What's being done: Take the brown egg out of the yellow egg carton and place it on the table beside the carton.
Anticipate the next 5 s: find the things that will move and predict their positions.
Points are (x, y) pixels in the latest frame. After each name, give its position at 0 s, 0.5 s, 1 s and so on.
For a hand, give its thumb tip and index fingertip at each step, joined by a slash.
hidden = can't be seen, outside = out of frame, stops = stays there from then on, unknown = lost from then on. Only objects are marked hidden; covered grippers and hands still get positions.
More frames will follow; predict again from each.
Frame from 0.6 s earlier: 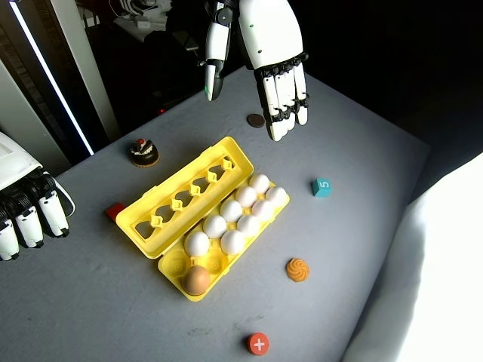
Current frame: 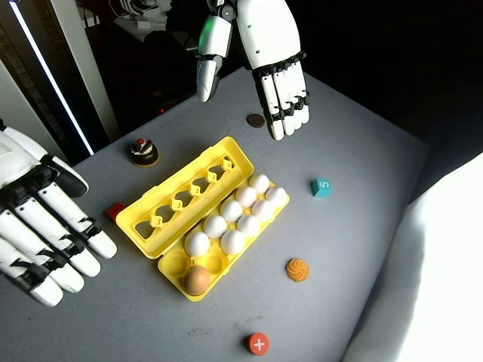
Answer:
brown egg: (196, 280) (196, 280) (196, 280) (196, 280) (196, 280) hidden hidden hidden (148, 325) hidden (165, 317)
left white robot hand: (84, 190)/(112, 253) (122, 203)/(150, 271) (156, 219)/(184, 288) (177, 243)/(202, 300) (189, 260)/(211, 303) (188, 266)/(208, 294) (190, 267)/(211, 292) (166, 287)/(193, 313) (141, 308)/(167, 335) (154, 303)/(178, 331) (157, 300)/(180, 331)
right white robot hand: (204, 100)/(278, 139) (204, 100)/(279, 138) (203, 100)/(278, 137) (193, 99)/(268, 139) stops

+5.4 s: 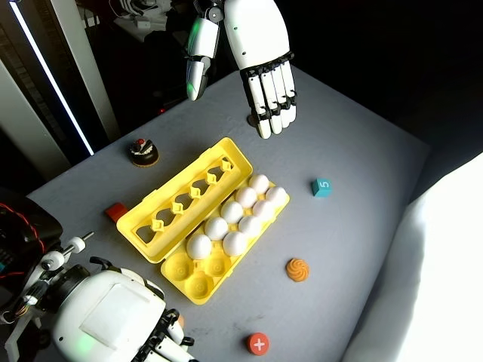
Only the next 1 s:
left white robot hand: (161, 296)/(180, 339) (133, 255)/(133, 303) (104, 214)/(86, 268)

